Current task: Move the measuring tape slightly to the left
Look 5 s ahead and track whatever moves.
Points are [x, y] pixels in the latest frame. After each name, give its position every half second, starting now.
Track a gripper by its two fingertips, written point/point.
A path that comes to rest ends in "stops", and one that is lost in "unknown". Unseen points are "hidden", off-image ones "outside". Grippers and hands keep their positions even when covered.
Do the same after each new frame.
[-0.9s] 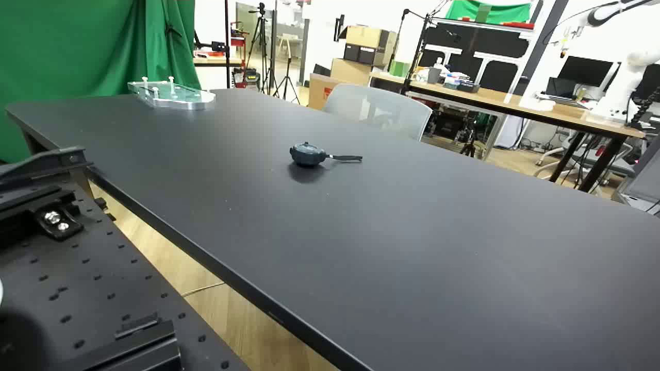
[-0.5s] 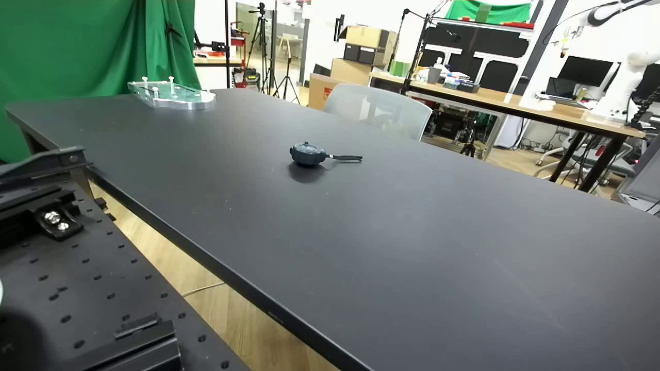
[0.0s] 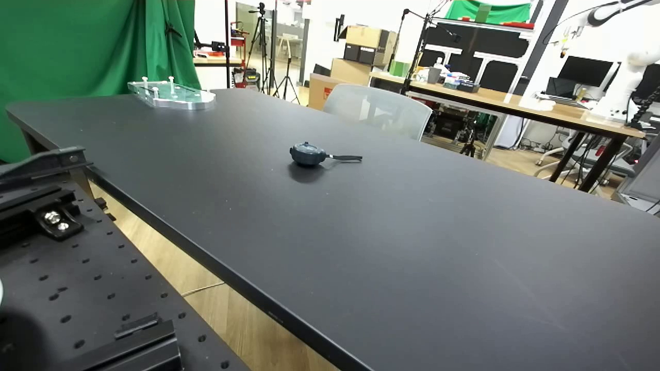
dark blue measuring tape: [310, 155] [310, 155] [310, 155] [310, 155] [310, 155] [310, 155] [310, 155] [311, 155] [299, 144] [276, 137] [251, 137]
gripper: outside outside [333, 53]/[289, 46] [336, 103]/[298, 92] [332, 130]/[297, 118] [325, 151]/[290, 138] [323, 161]/[288, 147] [317, 163]/[292, 153] [309, 155]/[283, 147] [270, 129]/[243, 123] [236, 128]/[207, 123]

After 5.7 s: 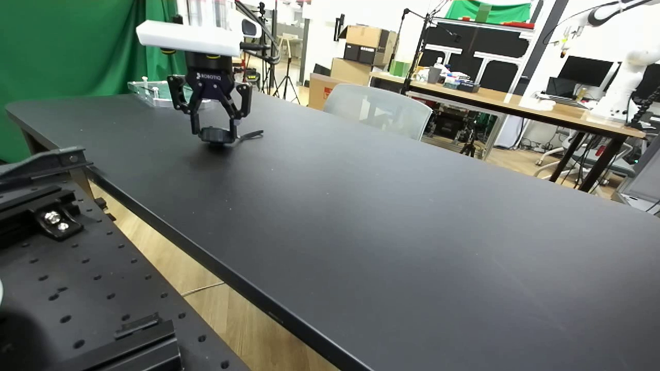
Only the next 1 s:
gripper: [231, 136]/[198, 132] [241, 130]/[197, 127] [244, 101]/[200, 99]

